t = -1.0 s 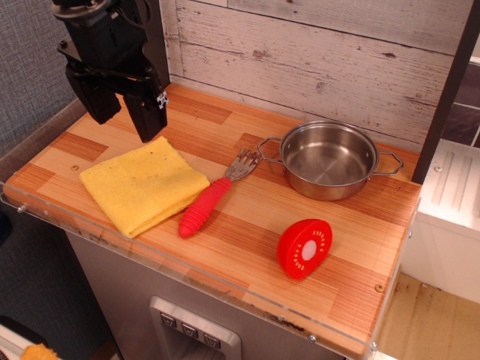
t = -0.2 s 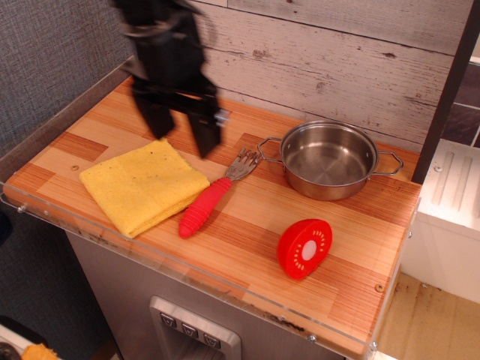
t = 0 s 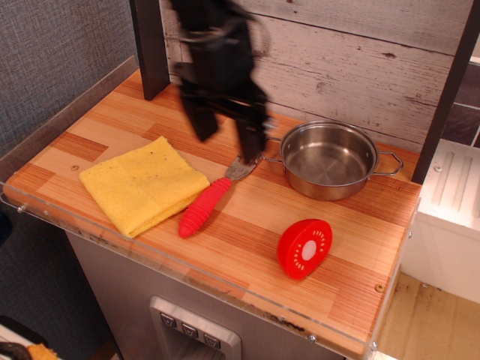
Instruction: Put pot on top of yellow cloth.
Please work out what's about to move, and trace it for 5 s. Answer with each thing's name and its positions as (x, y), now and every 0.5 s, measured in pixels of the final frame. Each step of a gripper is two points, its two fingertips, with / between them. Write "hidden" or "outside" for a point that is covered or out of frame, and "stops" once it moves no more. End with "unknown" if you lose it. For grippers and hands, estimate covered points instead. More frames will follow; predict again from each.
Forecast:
small steel pot: (329, 160) (329, 160) (329, 160) (328, 159) (327, 158) (308, 130) (288, 103) (201, 129) (114, 156) (118, 163) (133, 173)
black robot gripper: (206, 139)/(251, 160) (273, 151)/(315, 178) (320, 157)/(361, 186) (334, 174)/(371, 202) (341, 187)/(357, 201) (324, 152)/(339, 163) (307, 116)/(321, 125) (223, 142)/(236, 150) (139, 167)/(151, 175) (143, 179)/(154, 187) (157, 193)/(173, 202)

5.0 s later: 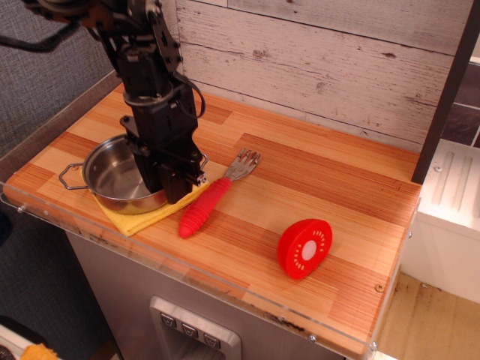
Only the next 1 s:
black robot gripper: (157, 193)/(173, 202) (141, 177)/(178, 199) (108, 134)/(155, 155)

